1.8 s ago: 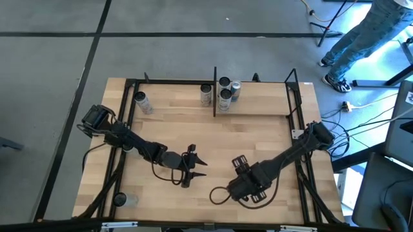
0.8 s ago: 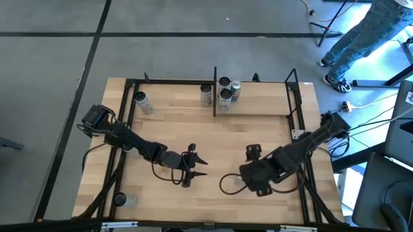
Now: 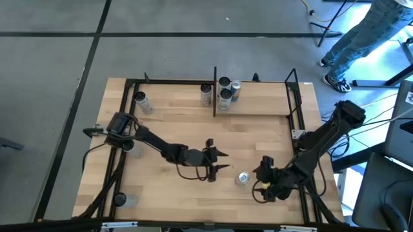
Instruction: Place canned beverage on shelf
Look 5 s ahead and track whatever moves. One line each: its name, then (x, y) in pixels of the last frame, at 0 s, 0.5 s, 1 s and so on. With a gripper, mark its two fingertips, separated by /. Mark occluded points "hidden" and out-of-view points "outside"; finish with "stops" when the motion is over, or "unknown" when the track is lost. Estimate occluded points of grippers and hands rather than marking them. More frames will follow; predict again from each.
slim can with silver top: (242, 179) (242, 179) (241, 178) (241, 175) (241, 174) (241, 175) (241, 175) (242, 174) (244, 153) (245, 128) (240, 106)
robot's left gripper: (229, 156)/(230, 165) (237, 158)/(238, 167) (237, 167)/(237, 175) (236, 166)/(236, 175) (236, 169)/(236, 178) (230, 174)/(229, 183) (229, 174)/(227, 182) (229, 174)/(227, 182) (222, 175)/(220, 184) (220, 169)/(218, 177) (220, 171)/(218, 180)
robot's right gripper: (252, 189)/(253, 172) (245, 185)/(247, 169) (244, 182)/(246, 166) (246, 179)/(249, 164) (248, 169)/(254, 155) (255, 173)/(260, 158) (246, 180)/(251, 163) (239, 179)/(243, 163) (242, 167)/(244, 158) (242, 126)/(244, 117) (237, 105)/(239, 97)

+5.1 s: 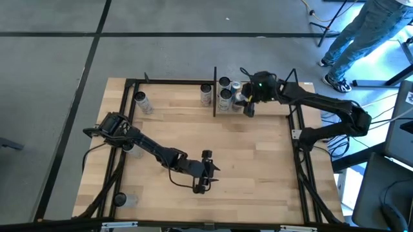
robot's left gripper: (220, 171)/(218, 180) (220, 171)/(218, 180) (220, 171)/(218, 180) (223, 168)/(222, 177) (204, 133)/(207, 142) (170, 104)/(180, 115) (163, 104)/(174, 115) (141, 90)/(154, 99) (137, 93)/(149, 102) stops
robot's right gripper: (236, 103)/(238, 95) (233, 103)/(235, 96) (234, 105)/(237, 91) (245, 113)/(246, 98) (239, 147)/(236, 130) (237, 152)/(234, 135) (234, 141)/(234, 124) (233, 136)/(235, 119) (234, 136)/(235, 119) (233, 136)/(235, 118) (232, 140)/(232, 123)

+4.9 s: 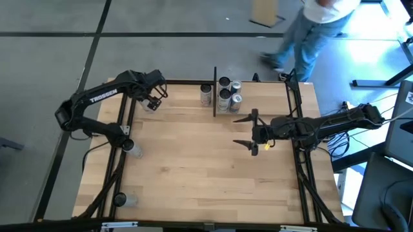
white can with black top: (143, 103) (143, 103) (143, 103) hidden hidden hidden hidden hidden (212, 155) (212, 155) (223, 147)
robot's left gripper: (139, 93)/(152, 102) (137, 93)/(150, 101) (140, 98)/(151, 105) (152, 103)/(156, 109) (179, 117)/(180, 125) (206, 139)/(206, 148) (210, 147)/(209, 158) (210, 144)/(208, 159) (196, 140)/(196, 155) (202, 144)/(201, 159) (202, 144)/(202, 158)
robot's right gripper: (233, 140)/(233, 122) (229, 141)/(230, 123) (229, 141)/(229, 123) (229, 141)/(229, 123) (231, 146)/(231, 129) (234, 149)/(234, 133) (234, 149)/(234, 133) (234, 149)/(234, 134) (226, 156)/(225, 141) (217, 161)/(214, 146) (208, 164)/(205, 150)

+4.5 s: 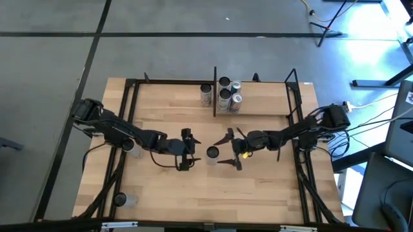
white can with black top: (212, 155) (223, 147) (234, 138) (245, 128) (253, 109) (254, 96) (251, 92) (249, 91) stops
robot's left gripper: (202, 144)/(201, 159) (202, 144)/(202, 158) (202, 144)/(201, 158) (202, 144)/(201, 158) (202, 144)/(202, 158) (202, 144)/(201, 158) (202, 144)/(202, 158) (202, 144)/(202, 158) (202, 144)/(202, 158) (203, 144)/(202, 158) (204, 118)/(209, 132)
robot's right gripper: (217, 161)/(214, 146) (208, 164)/(205, 150) (216, 156)/(215, 146) (241, 128)/(242, 118) (249, 107)/(251, 98) (250, 94)/(251, 86) (247, 90)/(248, 83) (244, 88)/(244, 81) (244, 90)/(245, 78) (251, 80)/(253, 67) (242, 117)/(238, 100)

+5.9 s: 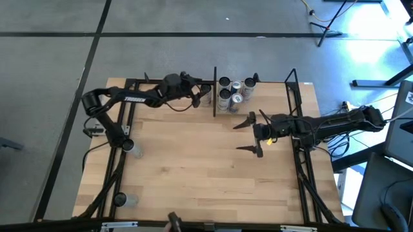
white can with black top: (206, 95) (206, 95) (206, 99) (205, 117) (222, 139) (230, 150) stops
robot's left gripper: (203, 80)/(208, 91) (205, 84)/(210, 94) (206, 89)/(209, 95) (205, 112)/(206, 120) (223, 134)/(223, 143) (234, 142)/(234, 151) (233, 145)/(233, 156) (233, 144)/(233, 157) (225, 141)/(224, 154) (217, 142)/(217, 155) (216, 142)/(216, 155)
robot's right gripper: (236, 147)/(233, 129) (234, 148)/(231, 130) (233, 145)/(231, 127) (232, 143)/(232, 126) (237, 147)/(239, 130) (245, 155)/(248, 138) (245, 154)/(248, 137) (244, 155)/(248, 138) (237, 161)/(240, 143) (233, 161)/(234, 144) (226, 158)/(227, 142)

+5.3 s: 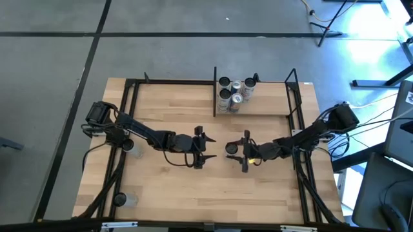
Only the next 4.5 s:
white can with black top: (230, 152) (240, 132) (249, 113) (251, 104) (249, 102) stops
robot's left gripper: (216, 142)/(216, 155) (216, 143)/(216, 156) (216, 143)/(216, 156) (216, 143)/(216, 156) (216, 144)/(215, 157) (216, 144)/(215, 157) (216, 144)/(216, 157) (214, 140)/(214, 153) (187, 120)/(193, 134) (145, 124)/(156, 134)
robot's right gripper: (226, 155)/(227, 145) (240, 134)/(243, 124) (248, 113)/(250, 105) (246, 103)/(248, 95) (242, 102)/(245, 94) (242, 103)/(246, 92) (248, 98)/(253, 86) (251, 110)/(252, 96) (247, 123)/(248, 108) (247, 124)/(247, 109)

